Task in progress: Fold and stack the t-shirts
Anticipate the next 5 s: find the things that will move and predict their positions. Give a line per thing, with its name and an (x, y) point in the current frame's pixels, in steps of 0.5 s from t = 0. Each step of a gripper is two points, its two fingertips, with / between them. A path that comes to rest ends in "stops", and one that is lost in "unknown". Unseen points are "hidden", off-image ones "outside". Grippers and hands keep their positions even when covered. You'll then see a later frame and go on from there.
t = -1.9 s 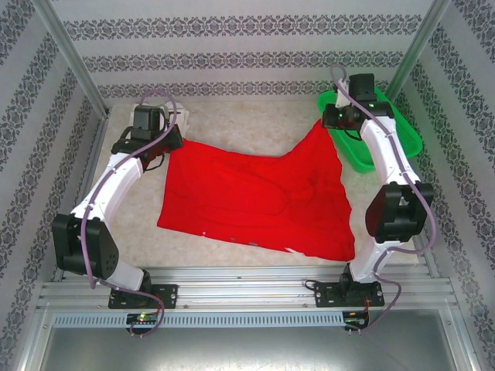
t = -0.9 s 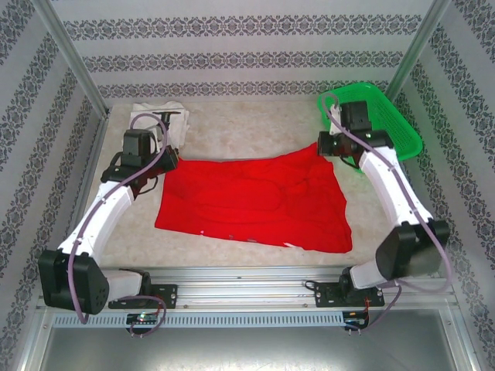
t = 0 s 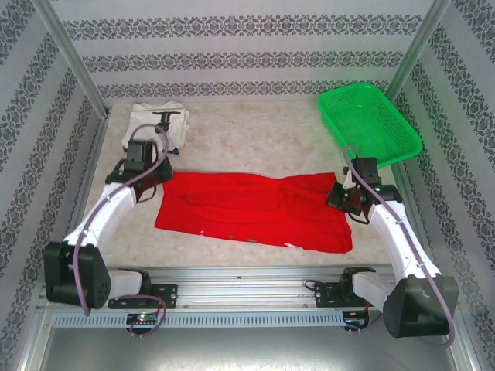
robot's left gripper: (167, 170)/(167, 170) (175, 141)/(175, 141) (175, 155)/(175, 155) (168, 176)/(168, 176) (165, 184)/(165, 184) (157, 197)/(170, 196) (172, 168)/(187, 166) (216, 176)/(223, 176) (210, 199)/(216, 199) (197, 206)/(205, 206) (191, 202)/(201, 201)
robot's right gripper: (330, 200)/(331, 200) (330, 190)/(330, 190) (333, 202)/(333, 202) (338, 221)/(339, 221) (344, 236)/(344, 237) (343, 240)/(344, 240) (344, 239)/(349, 244) (333, 215)/(343, 222) (325, 205)/(333, 210) (328, 203)/(337, 208) (330, 199)/(338, 204)

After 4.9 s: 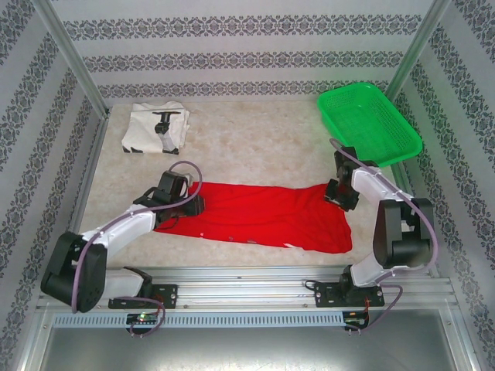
robot's left gripper: (192, 205)/(202, 204) (187, 190)/(198, 189) (183, 185)/(197, 184) (177, 162)/(197, 162) (174, 162)/(195, 163) (171, 166)/(193, 167) (174, 174)/(195, 175) (182, 180)/(202, 181) (183, 183)/(203, 183) (186, 183)/(205, 184) (181, 169)/(202, 170)
robot's right gripper: (330, 202)/(339, 206) (329, 197)/(337, 201) (317, 194)/(325, 197) (305, 203)/(312, 206) (301, 209)/(306, 211) (298, 210)/(299, 211) (290, 225)/(299, 227) (296, 218)/(304, 221) (281, 237)/(288, 239) (290, 234)/(301, 234) (294, 241)/(304, 237)

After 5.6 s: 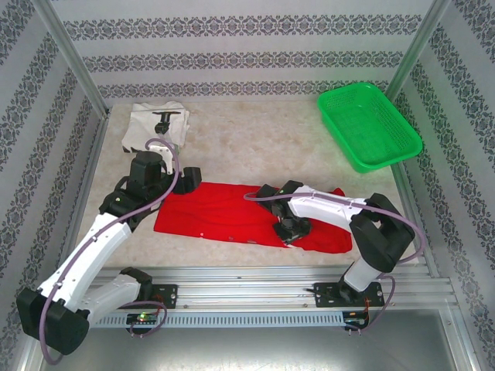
red t-shirt: (258, 216) (258, 216) (258, 217) (258, 217) (258, 217) (258, 216) (256, 212) (254, 209) (239, 193) (232, 188) (232, 187)
robot's left gripper: (175, 170)/(198, 171) (186, 173)/(206, 178) (187, 175)/(207, 181) (192, 185)/(212, 187) (197, 192)/(216, 191) (187, 197)/(206, 195) (182, 196)/(202, 193) (177, 199)/(196, 195) (171, 209)/(189, 204) (169, 199)/(191, 191) (181, 170)/(201, 171)
robot's right gripper: (292, 240)/(299, 237) (291, 235)/(292, 234) (277, 238)/(278, 238) (300, 208)/(314, 211) (328, 200)/(338, 204) (335, 181)/(336, 181) (329, 171)/(341, 175) (304, 195)/(314, 198) (286, 145)/(295, 148) (262, 116)/(276, 125) (276, 147)/(296, 156)

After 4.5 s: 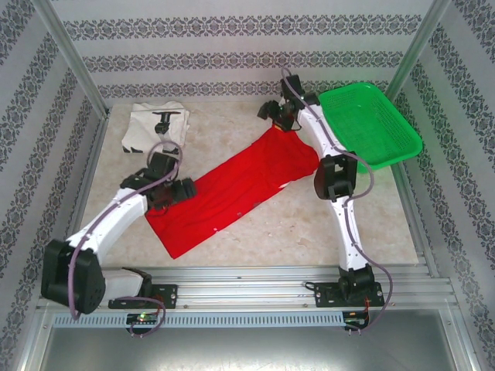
robot's left gripper: (169, 201)/(191, 192) (181, 170)/(201, 171) (176, 203)/(186, 204) (183, 226)/(191, 225) (218, 230)/(226, 229) (229, 224)/(242, 221) (195, 251)/(210, 244) (197, 255)/(209, 247) (202, 251)/(213, 242) (210, 240)/(219, 233) (200, 250)/(211, 242)
robot's right gripper: (262, 117)/(276, 125) (276, 145)/(296, 154) (286, 161)/(296, 167) (277, 145)/(286, 153) (251, 116)/(258, 128) (245, 105)/(257, 119) (264, 225)/(281, 234) (266, 242)/(279, 251) (263, 244)/(277, 252) stops

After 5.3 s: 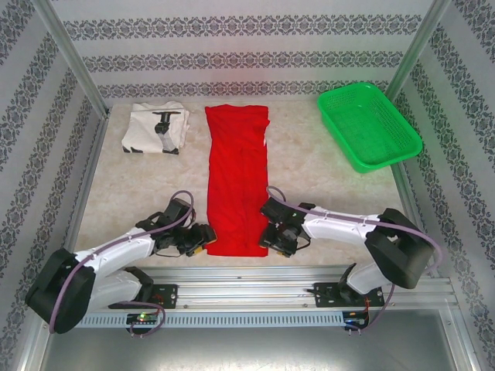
red t-shirt: (238, 180) (238, 180) (238, 180) (238, 172) (238, 164) (238, 157) (238, 155) stops
robot's left gripper: (205, 247)/(215, 240) (211, 244)/(217, 240) (214, 244)/(215, 243) (217, 244)/(217, 244) (218, 222)/(218, 222) (210, 182)/(210, 182) (209, 162)/(209, 162) (212, 154)/(213, 154) (214, 154)/(215, 153) (211, 127)/(220, 116) (199, 195)/(209, 186)
robot's right gripper: (262, 247)/(275, 253) (244, 251)/(254, 255) (246, 250)/(253, 253) (259, 249)/(259, 250) (257, 220)/(258, 220) (257, 179)/(258, 179) (254, 162)/(254, 162) (256, 155)/(256, 155) (255, 155)/(256, 156) (259, 132)/(269, 138) (263, 181)/(275, 188)

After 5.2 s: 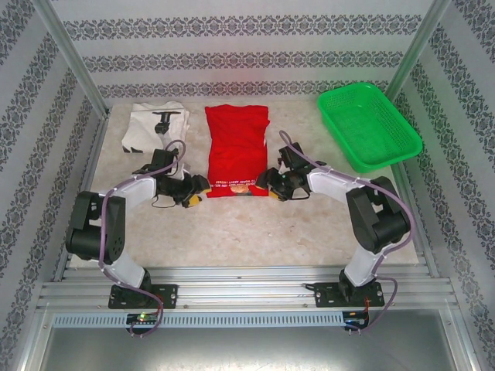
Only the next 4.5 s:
red t-shirt: (237, 151) (237, 151) (237, 150) (234, 161) (234, 186) (235, 182) (237, 173) (238, 169) stops
robot's left gripper: (202, 199)/(211, 190) (210, 201)/(217, 195) (217, 188)/(217, 188) (212, 198)/(212, 198) (201, 229)/(201, 229) (203, 201)/(203, 200) (207, 171)/(207, 171) (209, 166)/(209, 165) (208, 152)/(215, 142) (198, 136)/(209, 124)
robot's right gripper: (258, 186)/(270, 193) (256, 185)/(265, 192) (260, 188)/(261, 188) (261, 190)/(261, 191) (257, 227)/(258, 228) (258, 188)/(259, 189) (260, 165)/(261, 166) (259, 157)/(259, 157) (257, 138)/(265, 146) (263, 124)/(273, 133)

